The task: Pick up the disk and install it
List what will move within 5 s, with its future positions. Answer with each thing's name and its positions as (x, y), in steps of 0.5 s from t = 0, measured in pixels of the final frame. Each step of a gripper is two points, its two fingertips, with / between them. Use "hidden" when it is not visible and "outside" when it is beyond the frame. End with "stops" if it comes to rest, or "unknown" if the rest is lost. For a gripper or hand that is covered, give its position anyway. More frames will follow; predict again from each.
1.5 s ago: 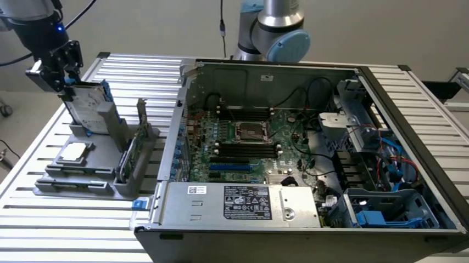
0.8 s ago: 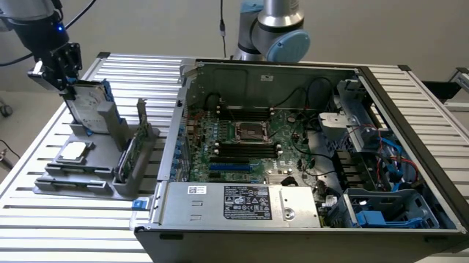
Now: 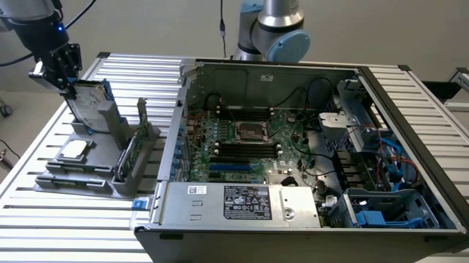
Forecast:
hard disk in blue caddy: (92, 107) (92, 107) (92, 107) (92, 107) (92, 106) (92, 106) (92, 106) (90, 102) (87, 96) (83, 88) (80, 79)
gripper: (79, 95)/(74, 101) (79, 95)/(74, 101) (79, 95)/(74, 101) (79, 95)/(74, 102) (79, 95)/(74, 102) (79, 95)/(74, 102) (79, 94)/(74, 101) (76, 90)/(71, 96) (72, 83)/(67, 89) (67, 74)/(62, 81) (63, 66)/(56, 72)

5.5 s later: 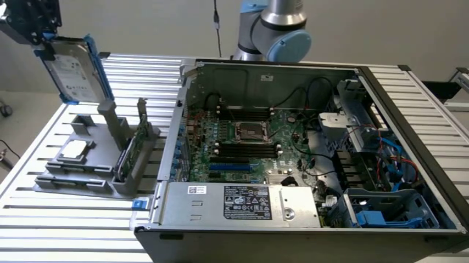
hard disk in blue caddy: (78, 71) (80, 63) (85, 57) (94, 53) (102, 49) (111, 45) (121, 44) (132, 43) (143, 43) (154, 43) (167, 46)
gripper: (59, 57)/(52, 63) (60, 48)/(54, 54) (67, 41)/(60, 47) (74, 36)/(68, 42) (83, 31)/(76, 38) (93, 30)/(87, 36) (104, 28)/(98, 34) (115, 26)/(109, 32) (126, 24)/(121, 31) (139, 25)/(134, 31) (151, 28)/(147, 34)

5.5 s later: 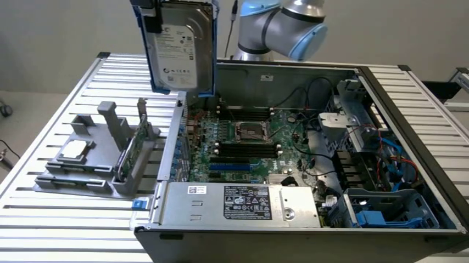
hard disk in blue caddy: (180, 48) (186, 53) (194, 59) (205, 65) (220, 69) (236, 71) (253, 73) (269, 75) (286, 77) (303, 79) (316, 84)
gripper: (162, 31)/(158, 38) (167, 36)/(163, 43) (175, 42)/(171, 49) (186, 48)/(183, 56) (201, 52)/(199, 60) (216, 54)/(215, 62) (232, 56)/(231, 64) (248, 57)/(248, 66) (264, 59)/(265, 68) (280, 61)/(282, 71) (296, 65)/(298, 74)

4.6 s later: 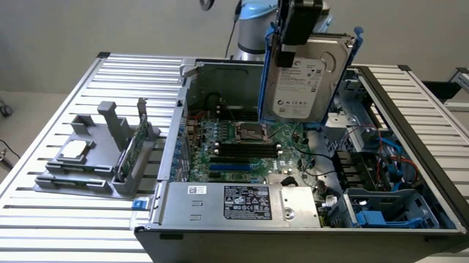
hard disk in blue caddy: (306, 80) (319, 85) (331, 90) (343, 99) (355, 108) (367, 117) (379, 126) (391, 138) (405, 149) (416, 154) (422, 159)
gripper: (284, 62)/(285, 71) (298, 66)/(300, 75) (307, 72)/(310, 82) (317, 78)/(320, 89) (328, 87)/(332, 98) (340, 97)/(345, 109) (351, 109)/(357, 123) (364, 123)/(371, 138) (384, 130)/(392, 146) (401, 134)/(411, 150) (410, 139)/(420, 155)

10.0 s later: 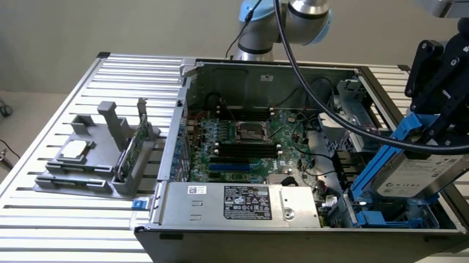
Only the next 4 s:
hard disk in blue caddy: (418, 166) (418, 167) (418, 169) (418, 170) (417, 171) (417, 172) stops
gripper: (405, 144)/(414, 161) (405, 145)/(414, 161) (404, 146)/(414, 162) (406, 149)/(415, 166) (406, 151)/(416, 169) (407, 152)/(416, 169) (406, 153)/(415, 170) stops

